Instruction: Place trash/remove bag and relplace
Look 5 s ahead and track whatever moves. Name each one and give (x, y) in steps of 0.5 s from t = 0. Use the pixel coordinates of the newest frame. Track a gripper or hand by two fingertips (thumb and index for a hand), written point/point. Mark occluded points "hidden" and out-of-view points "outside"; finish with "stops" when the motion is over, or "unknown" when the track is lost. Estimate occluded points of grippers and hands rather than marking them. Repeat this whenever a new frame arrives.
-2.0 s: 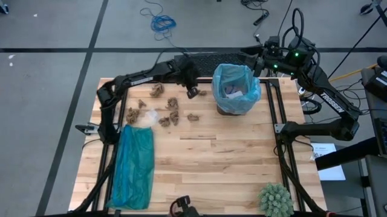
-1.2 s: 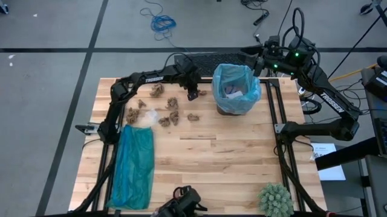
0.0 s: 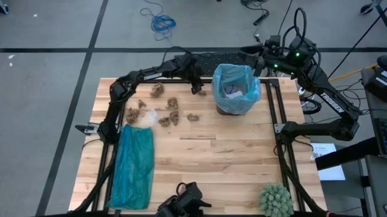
crumpled brown paper: (201, 93) (194, 96) (192, 105) (193, 105) hidden hidden (223, 64) (239, 63) (238, 60) (229, 69) (233, 75)
crumpled brown paper: (172, 104) (170, 105) (163, 109) stops
robot's left gripper: (203, 82)/(204, 85) (188, 94)/(189, 94) (180, 94)/(180, 94) (193, 98)/(194, 101) (193, 99)/(194, 105) (189, 97)/(189, 97) (210, 72)/(210, 72) (237, 69)/(237, 70) (235, 64)/(237, 70) (226, 71)/(228, 77) (230, 78)/(231, 83)

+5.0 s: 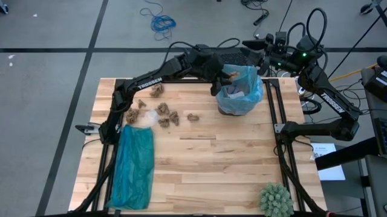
bin with blue liner: (239, 90) (239, 90) (239, 90) (239, 90) (239, 90) (239, 90) (239, 90) (239, 90) (239, 90) (237, 91) (226, 94)
crumpled brown paper: (233, 75) (233, 74) (233, 92) (232, 93) hidden (232, 93) hidden hidden (232, 93) (231, 93) (223, 95)
crumpled brown paper: (193, 118) (193, 118) (193, 118) (193, 118) (193, 118) (193, 118) (185, 114) (178, 110) hidden (233, 90) (227, 93)
robot's left gripper: (230, 78)/(231, 83) (231, 76)/(232, 81) (231, 75)/(232, 79) (172, 65)/(172, 65) (147, 71)/(147, 71) (143, 78)/(143, 78) (138, 79)/(138, 79) (137, 78)/(137, 78) (139, 72)/(139, 72) stops
robot's right gripper: (240, 47)/(242, 42) (237, 66)/(237, 65) (237, 75)/(237, 75) (223, 81)/(224, 80) (197, 105)/(198, 103) (187, 120)/(188, 115) (191, 124)/(193, 120) (177, 111)/(177, 111) (226, 73)/(226, 73) (227, 80)/(233, 76) (210, 96)/(210, 96)

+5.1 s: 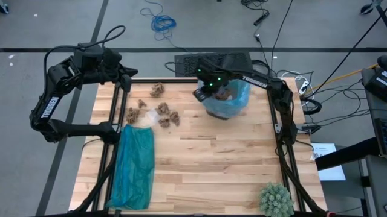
crumpled brown paper: (175, 118) (175, 118) (175, 118) (175, 118) hidden hidden hidden (215, 89) (220, 91) (225, 93) (225, 95)
robot's left gripper: (137, 71)/(137, 71) (136, 71)/(136, 71) (133, 66)/(133, 66) (133, 66)/(133, 66) (132, 66)/(132, 66) (132, 66)/(132, 66) (131, 64)/(131, 64) (131, 64)/(131, 64) (131, 64)/(131, 64) (130, 63)/(130, 63) (129, 66)/(129, 66)
robot's right gripper: (203, 96)/(204, 96) (202, 83)/(205, 81) (171, 100)/(174, 95) (169, 116)/(171, 111) (172, 120)/(173, 118) (166, 117)/(166, 117) (187, 79)/(187, 79) (209, 81)/(211, 79) (175, 95)/(177, 88) (161, 124)/(162, 117) (162, 126)/(163, 119)

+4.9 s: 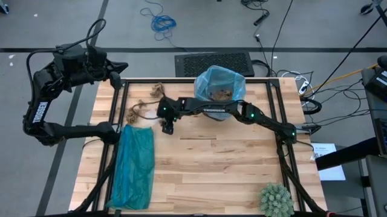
crumpled brown paper: (164, 122) (165, 125) (172, 81) hidden (215, 92) (215, 93) (215, 92) (216, 89) (216, 89) hidden (217, 90)
crumpled brown paper: hidden hidden (163, 109) (163, 109) (163, 109) (163, 109) (163, 109) (164, 109) (163, 104) (178, 84) (211, 73)
robot's left gripper: (130, 65)/(130, 65) (129, 67)/(129, 67) (130, 65)/(130, 65) (130, 61)/(130, 61) (130, 61)/(130, 61) (129, 53)/(129, 53) (129, 58)/(129, 58) (129, 61)/(129, 61) (129, 61)/(129, 61) (131, 61)/(131, 61) (138, 66)/(138, 66)
robot's right gripper: (161, 125)/(162, 118) (165, 127)/(165, 127) (173, 82)/(173, 82) (217, 82)/(218, 81) (207, 80)/(214, 75) (166, 96)/(169, 90) (159, 111)/(162, 106) (160, 111)/(164, 107) (163, 123)/(163, 123) (173, 77)/(173, 77) (217, 73)/(217, 73)

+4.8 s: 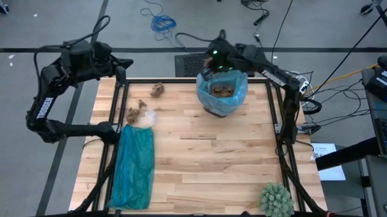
crumpled brown paper: (208, 62) (216, 89) stops
crumpled brown paper: (158, 88) (158, 88) (158, 88) (158, 88) (158, 89) hidden (174, 75) (201, 85) (222, 92) stops
hand on the left: outside outside outside (128, 206)/(117, 199) (145, 198)/(136, 190) outside outside outside outside outside (132, 210)/(122, 205)
robot's left gripper: (136, 62)/(136, 62) (140, 71)/(140, 71) (142, 76)/(144, 78) (148, 82)/(152, 87) (158, 89)/(161, 93) (163, 92)/(163, 92) (173, 80)/(173, 80) (214, 78)/(214, 78) (218, 83)/(220, 88) (162, 75)/(167, 80) (149, 94)/(151, 97)
robot's right gripper: (210, 65)/(210, 65) (210, 75)/(216, 72) (209, 62)/(215, 57) (219, 49)/(225, 44) (219, 48)/(224, 43) (219, 48)/(224, 43) (219, 45)/(224, 39) (219, 41)/(224, 35) stops

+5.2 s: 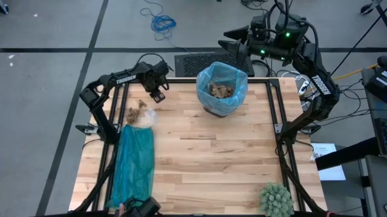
small brown paper scrap: hidden hidden hidden (149, 87) (149, 87) (150, 88) (151, 90) (162, 81) (187, 55) (211, 87) (214, 90)
hand on the left: (132, 210)/(122, 205) (137, 206)/(127, 198) outside outside outside (126, 201)/(115, 194) outside outside outside outside outside
robot's left gripper: (152, 91)/(154, 94) (154, 93)/(156, 96) (155, 99)/(156, 99) (170, 80)/(170, 80) (155, 76)/(155, 76) (149, 84)/(151, 86) (149, 86)/(154, 91) (162, 86)/(162, 86) (189, 48)/(189, 48) (214, 80)/(215, 81) (205, 72)/(206, 76)

